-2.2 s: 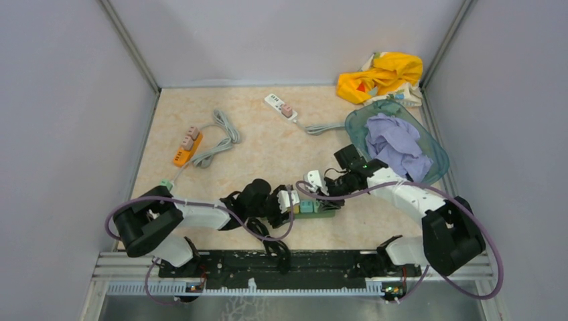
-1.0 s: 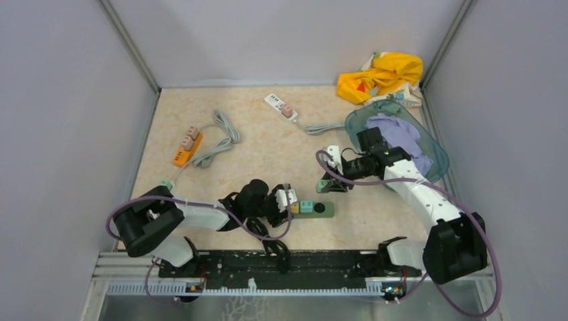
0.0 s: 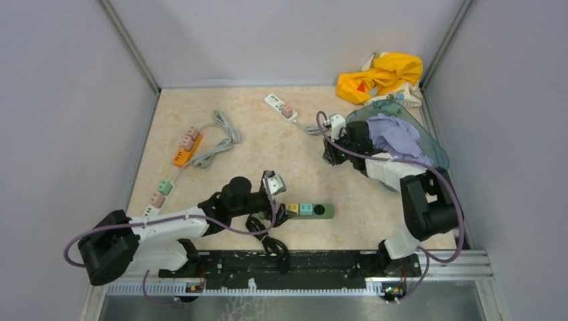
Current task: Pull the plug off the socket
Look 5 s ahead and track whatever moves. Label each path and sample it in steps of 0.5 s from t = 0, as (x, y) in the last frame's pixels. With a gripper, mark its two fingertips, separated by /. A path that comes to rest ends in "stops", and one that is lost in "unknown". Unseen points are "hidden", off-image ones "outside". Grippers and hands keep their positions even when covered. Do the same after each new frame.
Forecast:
green plug: (328, 155) hidden hidden (337, 145) stops
robot's left gripper: (286, 191)/(297, 213) (275, 193)/(287, 213) (274, 195)/(286, 214) (273, 193)/(285, 210) (272, 193)/(285, 208) (272, 198)/(284, 218) (270, 201)/(281, 223) (272, 201)/(281, 224) (280, 201)/(287, 226) (285, 198)/(292, 223) (293, 198)/(298, 219)
robot's right gripper: (324, 155)/(329, 152) (328, 146)/(343, 135) (312, 156)/(323, 138) (311, 196)/(312, 175) (311, 204)/(309, 182) (311, 212)/(308, 189) (304, 217)/(301, 200) (304, 211)/(303, 205) (311, 208)/(310, 202) stops

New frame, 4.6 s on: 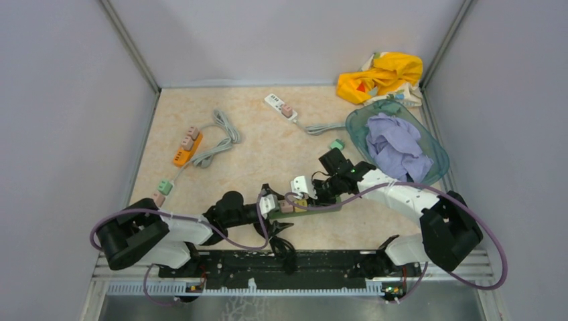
robot's left gripper: (287, 199)/(294, 223) (295, 198)/(299, 218) (295, 202)/(298, 215) (299, 205)/(300, 213) stops

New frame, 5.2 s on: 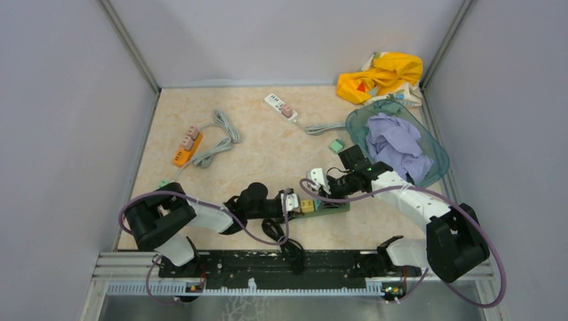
teal plug: (320, 204) (321, 204) (321, 205) (321, 205) (321, 205) (323, 203) (323, 195) (323, 181) hidden hidden hidden
robot's right gripper: (317, 207)/(316, 201) (318, 207)/(317, 201) (319, 205)/(318, 199) (316, 205)/(316, 199) (318, 209)/(316, 203) (321, 201)/(320, 195) (320, 200)/(319, 193) (321, 179)/(323, 173) (330, 164)/(334, 159) (341, 156)/(346, 152) (336, 160)/(350, 151)

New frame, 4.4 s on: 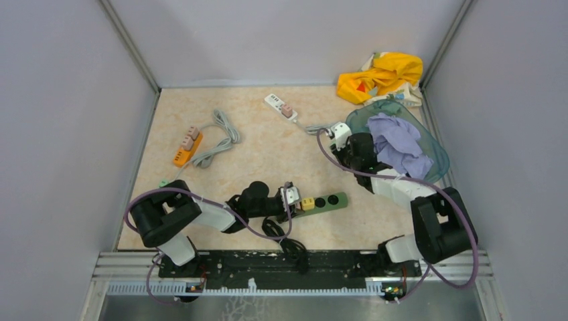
robot's left gripper: (303, 205)/(305, 212) (302, 205)/(304, 212) (302, 205)/(304, 212) (301, 202)/(306, 218) (293, 204)/(299, 225) (290, 200)/(297, 221) (279, 198)/(289, 221) (275, 203)/(285, 226) (277, 206)/(286, 228) (287, 201)/(293, 221) (292, 201)/(297, 221)
robot's right gripper: (339, 156)/(345, 152) (337, 160)/(349, 152) (328, 161)/(342, 149) (315, 187)/(321, 170) (314, 203)/(313, 185) (314, 213)/(310, 193) (311, 220)/(305, 197) (307, 219)/(302, 197) (305, 209)/(304, 203) stops

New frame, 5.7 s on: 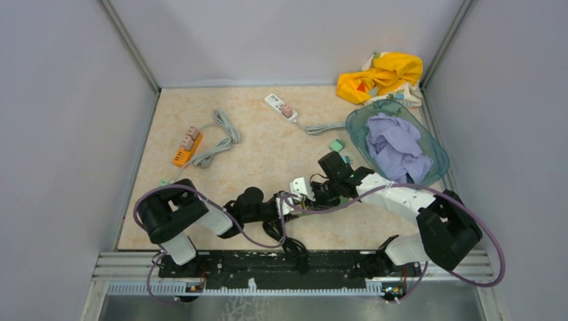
green power strip: (312, 207) (316, 207) (319, 209) (320, 210) (321, 211) (322, 211) (323, 208) stops

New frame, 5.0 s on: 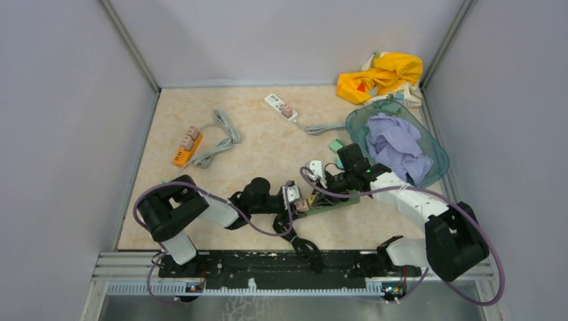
yellow plug: (314, 200) (314, 203) (313, 202) (316, 199) (324, 178) hidden hidden hidden hidden hidden hidden
robot's left gripper: (304, 203)/(306, 216) (304, 205)/(306, 218) (305, 202)/(307, 215) (303, 206)/(305, 218) (303, 206)/(306, 218) (300, 204)/(305, 221) (296, 198)/(303, 217) (283, 194)/(293, 217) (269, 195)/(280, 216) (272, 199)/(283, 218) (273, 200)/(284, 219)
robot's right gripper: (311, 203)/(311, 197) (310, 209)/(309, 202) (313, 205)/(312, 198) (310, 208)/(310, 202) (319, 180)/(321, 174) (339, 159)/(343, 155) (349, 157)/(356, 152) (347, 157)/(359, 148) (324, 178)/(331, 163) (313, 211)/(310, 191) (304, 222)/(299, 206)

